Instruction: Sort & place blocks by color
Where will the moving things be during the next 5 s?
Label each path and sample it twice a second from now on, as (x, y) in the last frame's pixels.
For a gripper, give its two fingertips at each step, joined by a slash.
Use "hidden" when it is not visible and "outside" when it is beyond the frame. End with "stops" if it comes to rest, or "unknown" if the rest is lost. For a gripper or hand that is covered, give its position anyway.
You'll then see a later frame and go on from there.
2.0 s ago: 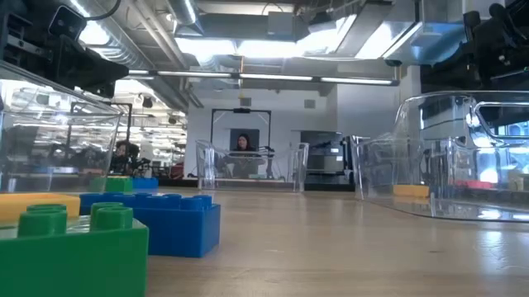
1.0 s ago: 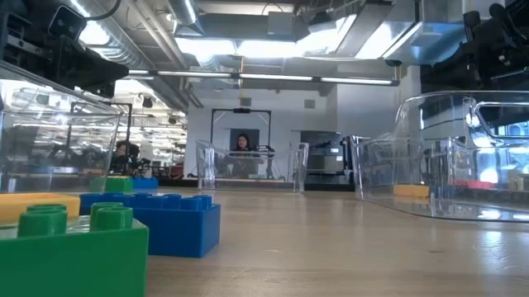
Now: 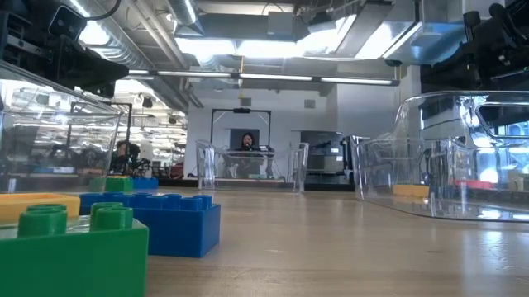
robot's left gripper: (126, 71)/(126, 71) (126, 71)/(126, 71) (126, 71)/(126, 71) (126, 71)/(126, 71) (126, 71)/(126, 71) (127, 64)/(127, 64) outside (173, 2)/(173, 2) (166, 43)/(170, 34) (144, 104)/(156, 97) (125, 153)/(113, 152)

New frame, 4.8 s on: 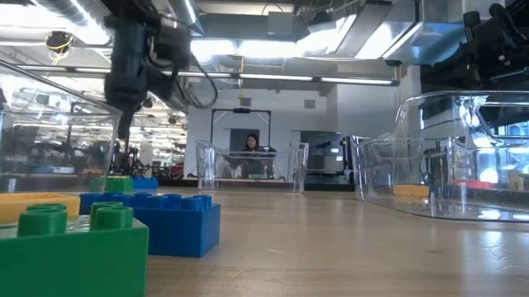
green block: (112, 184) (113, 184) (116, 184) (116, 183) (170, 116) (225, 48) (237, 33) (238, 32) (238, 31) (236, 31) (232, 24)
robot's left gripper: (123, 139)/(120, 138) (128, 171)/(111, 173) (119, 185)/(100, 188) (111, 182)/(103, 185) (162, 118)/(164, 119) (230, 50)/(235, 40) (241, 39)/(245, 28) (241, 39)/(245, 28) (241, 39)/(245, 28) (240, 38)/(244, 28) (234, 35)/(238, 25)
robot's right gripper: (419, 82)/(419, 79) (419, 82)/(419, 79) (419, 82)/(419, 79) (419, 82)/(419, 79) (419, 82)/(419, 79) (419, 82)/(419, 79) (419, 82)/(419, 79) (419, 82)/(419, 79) (419, 78)/(419, 76) outside outside

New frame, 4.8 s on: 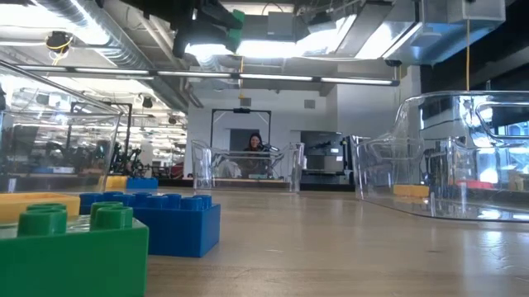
green block: (235, 31) (229, 13) (226, 15) (229, 14) (253, 6) (301, 5) (320, 6) (339, 7) (361, 20) (398, 82) (436, 143)
robot's left gripper: (236, 38)/(241, 28) (232, 25)/(235, 14) (230, 22)/(233, 10) (231, 19)/(233, 6) (262, 12)/outside (305, 4)/outside outside (307, 5)/outside (242, 16)/outside outside (223, 1)/outside
robot's right gripper: outside outside outside outside outside outside/(300, 2) outside outside outside/(357, 8) outside/(366, 5) (413, 148)/(418, 153)

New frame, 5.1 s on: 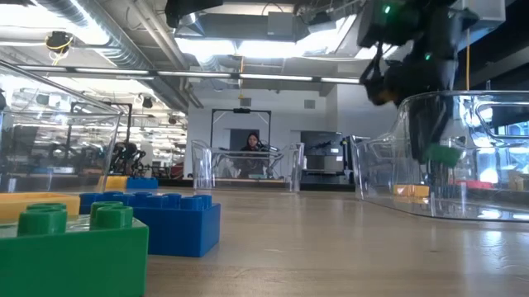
green block: (443, 155) (441, 179) (432, 195) stops
robot's right gripper: (413, 162)/(417, 165) (418, 176)/(420, 177) (446, 153)/(437, 158) outside/(367, 41) outside/(354, 2) outside/(354, 2) outside/(359, 28) (383, 103)/(409, 104) (380, 163)/(406, 168) (383, 180)/(409, 181) (389, 184)/(406, 184)

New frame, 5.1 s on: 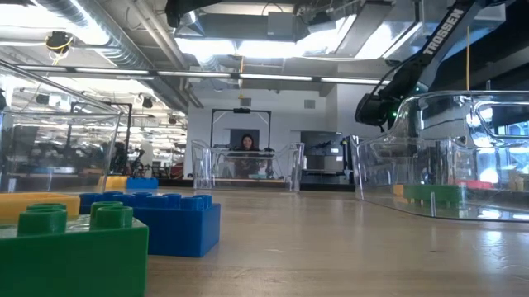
green block: hidden hidden hidden hidden hidden hidden hidden (404, 32) (430, 96) (456, 160) (456, 160)
robot's right gripper: (391, 184)/(405, 185) (392, 186)/(411, 186) (391, 188)/(407, 188) (390, 171)/(401, 171) (359, 44)/(363, 53) outside outside (373, 10)/(370, 28) (461, 107)/(454, 121) (450, 162)/(445, 167) (452, 160)/(447, 167)

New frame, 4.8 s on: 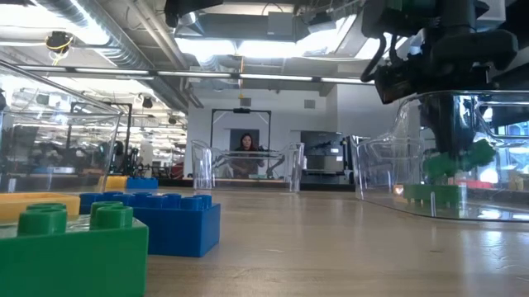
green block: (459, 160) (453, 161) (450, 162) (442, 162) (441, 192) (440, 199) stops
robot's left gripper: (222, 0)/outside (222, 1)/outside (222, 0)/outside (222, 0)/outside (222, 0)/outside (222, 0)/outside outside outside outside outside outside
robot's right gripper: (457, 160)/(451, 166) (448, 160)/(444, 166) (446, 160)/(442, 167) (434, 162)/(432, 167) (431, 159)/(428, 166) (429, 158)/(428, 165) (397, 73)/(392, 87) outside/(308, 11) outside outside outside

